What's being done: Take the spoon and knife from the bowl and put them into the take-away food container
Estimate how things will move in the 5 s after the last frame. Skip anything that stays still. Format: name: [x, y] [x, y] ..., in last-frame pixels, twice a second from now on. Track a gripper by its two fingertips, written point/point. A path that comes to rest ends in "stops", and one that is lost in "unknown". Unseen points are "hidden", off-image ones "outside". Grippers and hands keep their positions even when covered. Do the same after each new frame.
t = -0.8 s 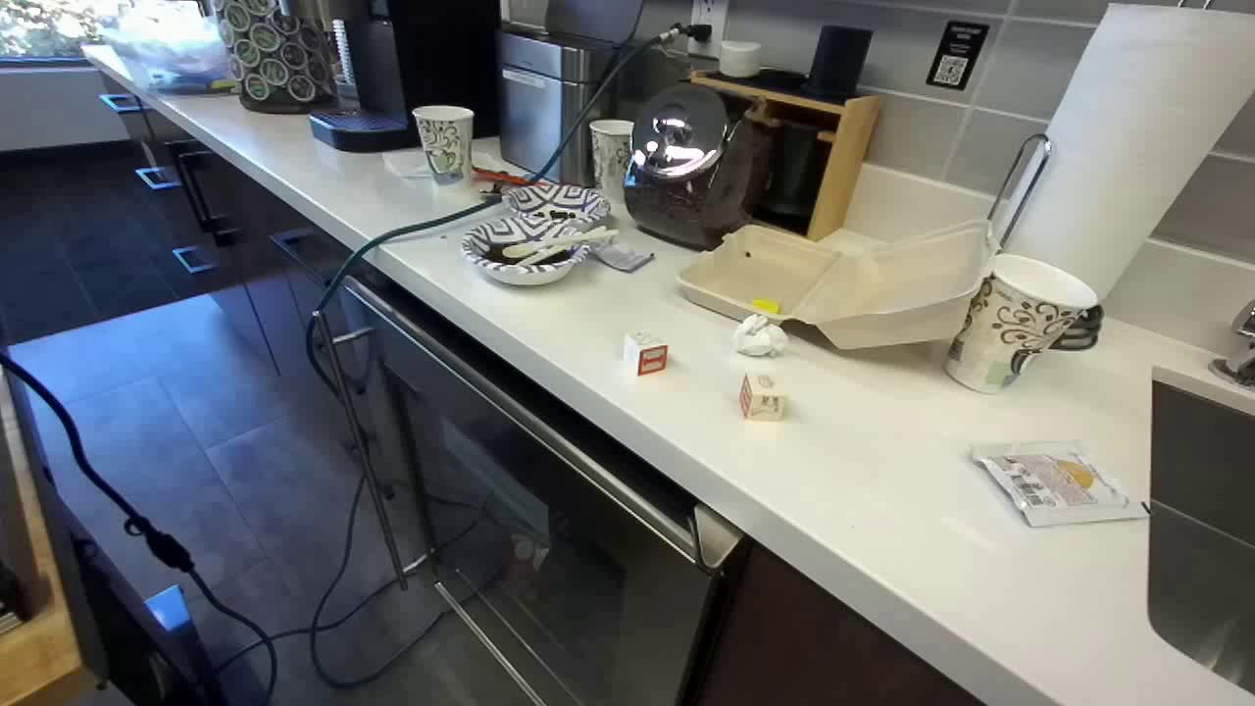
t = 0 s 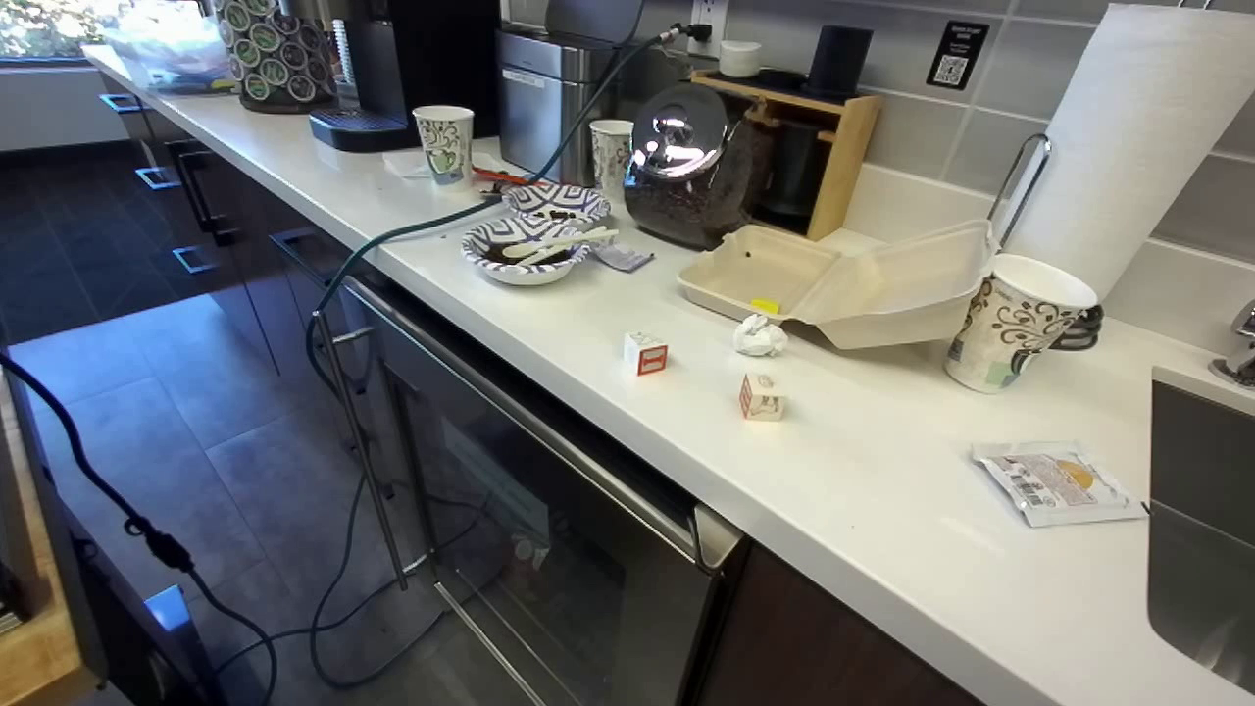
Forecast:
black robot gripper: outside outside outside outside [353, 82]/[337, 59] [434, 124]/[414, 97] [492, 176]/[471, 145] [524, 225]/[503, 191] [549, 261]/[529, 226] [555, 261]/[537, 229] [555, 249]/[549, 237]

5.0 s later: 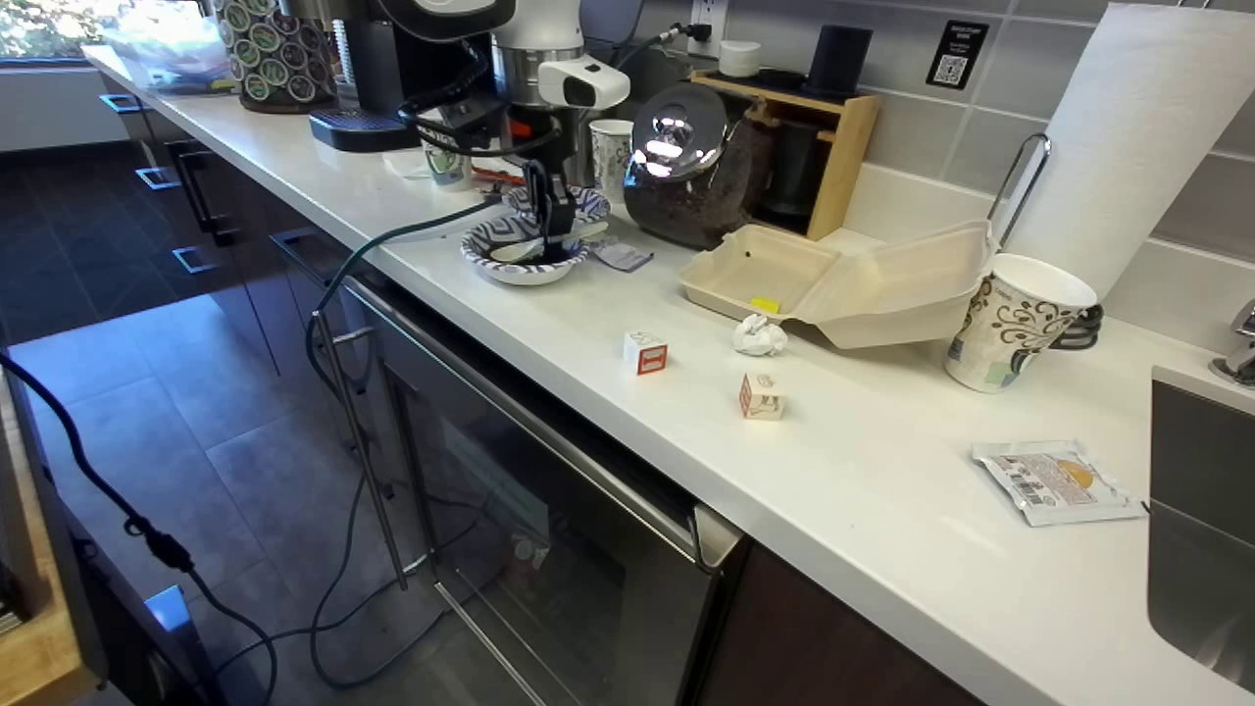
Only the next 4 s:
white plastic spoon: [545, 241] [545, 219] [596, 169] [630, 140] [707, 152] [766, 178] [760, 204] [745, 230] [730, 271]
white plastic knife: [557, 243] [555, 223] [601, 177] [632, 150] [713, 159] [772, 184] [764, 211] [752, 235] [743, 275]
black robot gripper: [555, 249]/[549, 237] [553, 225]/[547, 213] [603, 177]/[597, 166] [636, 150]/[630, 138] [716, 158]/[707, 148] [774, 183]/[763, 176] [766, 213]/[753, 205] [773, 208]/[739, 195] [814, 169]/[728, 147]

